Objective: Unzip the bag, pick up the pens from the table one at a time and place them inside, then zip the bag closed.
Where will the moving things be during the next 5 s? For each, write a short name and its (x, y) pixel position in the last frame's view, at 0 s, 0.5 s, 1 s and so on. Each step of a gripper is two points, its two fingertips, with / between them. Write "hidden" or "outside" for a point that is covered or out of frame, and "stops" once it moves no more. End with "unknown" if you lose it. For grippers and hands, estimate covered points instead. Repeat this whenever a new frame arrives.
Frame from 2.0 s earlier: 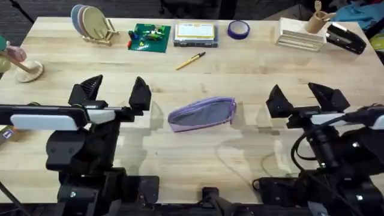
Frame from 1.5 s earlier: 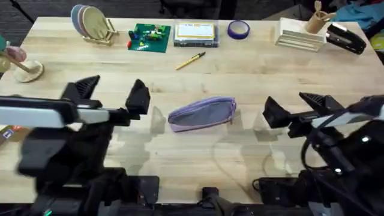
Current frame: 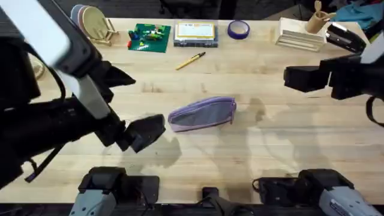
robot's left gripper: (137, 81)/(163, 111) (140, 80)/(164, 113) (142, 84)/(164, 118) (154, 90)/(171, 120) (163, 94)/(177, 121) (175, 96)/(186, 120) (178, 104)/(184, 118) (182, 111)/(182, 112) stops
robot's right gripper: (287, 69)/(323, 62) (282, 78)/(315, 71) (271, 84)/(298, 78) (271, 82)/(297, 80) (271, 79)/(297, 77) (271, 79)/(297, 77) (271, 79)/(297, 78) (267, 92)/(290, 95) (260, 103)/(282, 104) (249, 106)/(271, 106) (232, 107)/(252, 105)

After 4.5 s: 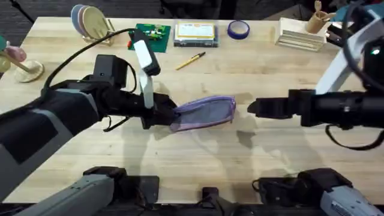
robot's right gripper: (249, 106)/(271, 106) (232, 107)/(252, 105) (221, 108)/(242, 106) (224, 105)/(238, 104) (227, 102)/(237, 102) (232, 102)/(233, 102) (235, 98)/(235, 98) (237, 96)/(238, 96) (206, 100)/(206, 100) (174, 108)/(174, 108) (178, 127)/(199, 107)

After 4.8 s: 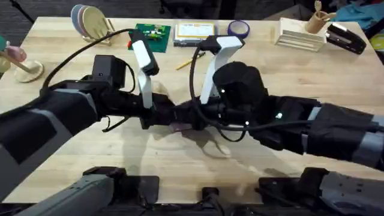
robot's left gripper: (181, 112)/(181, 112) (177, 101)/(186, 122) (177, 101)/(187, 123) (176, 103)/(186, 126) (170, 104)/(183, 134) stops
robot's right gripper: (172, 109)/(176, 107) (195, 127)/(216, 101) (206, 112)/(226, 85) (207, 96)/(221, 62) (206, 98)/(218, 62) (210, 85)/(210, 85) (207, 97)/(207, 97) (203, 105)/(203, 105) (201, 115)/(206, 88) (201, 115)/(206, 89) (198, 102)/(209, 70)

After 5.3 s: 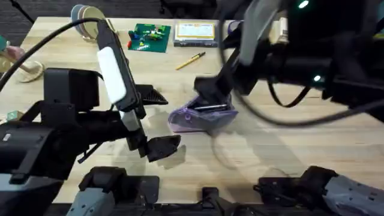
yellow pen: (191, 61) (191, 61) (191, 61) (191, 61) (191, 61) (191, 61) hidden hidden (194, 67) (202, 57) (216, 44)
robot's right gripper: (197, 74)/(220, 44) (204, 56)/(233, 45) (204, 58)/(233, 55) (188, 46)/(217, 47) (183, 43)/(210, 46) (177, 48)/(200, 54) (182, 55)/(202, 61) (195, 60)/(200, 61) (197, 60)/(198, 60) (204, 38)/(204, 38) (215, 38)/(215, 38)

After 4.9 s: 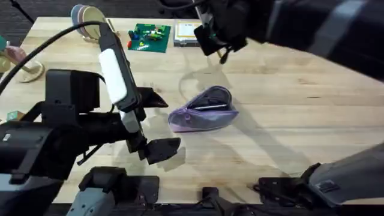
yellow pen: (213, 43) (230, 49) (232, 87) (224, 95) (216, 103) (211, 109) (208, 111) stops
robot's left gripper: (169, 106)/(181, 136) (169, 106)/(181, 136) (169, 106)/(181, 136) (169, 106)/(181, 136) (169, 106)/(181, 136) (169, 106)/(181, 136) (169, 106)/(181, 136) (169, 106)/(181, 136) (169, 106)/(181, 136) (164, 105)/(176, 135) (163, 104)/(172, 130)
robot's right gripper: (213, 37)/(214, 36) (229, 47)/(229, 46) (231, 86)/(231, 86) (226, 93)/(226, 93) (215, 102)/(215, 102) (203, 114)/(200, 103) (210, 116)/(203, 85) (220, 110)/(218, 70) (221, 124)/(230, 85) (215, 124)/(232, 93) (210, 130)/(228, 104)

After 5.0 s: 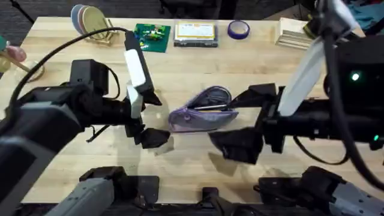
robot's left gripper: (163, 104)/(172, 130) (169, 104)/(176, 129) (170, 103)/(177, 129) (170, 103)/(177, 129) (170, 103)/(177, 129) (170, 103)/(177, 129) (170, 103)/(177, 129) (170, 103)/(177, 129) (170, 103)/(177, 129) (171, 101)/(178, 126) (173, 97)/(180, 124)
robot's right gripper: (210, 130)/(228, 104) (194, 143)/(220, 118) (183, 146)/(212, 128) (168, 139)/(198, 127) (171, 129)/(202, 122) (170, 124)/(200, 119) (178, 110)/(194, 110) (187, 110)/(187, 110) (187, 105)/(187, 105) stops

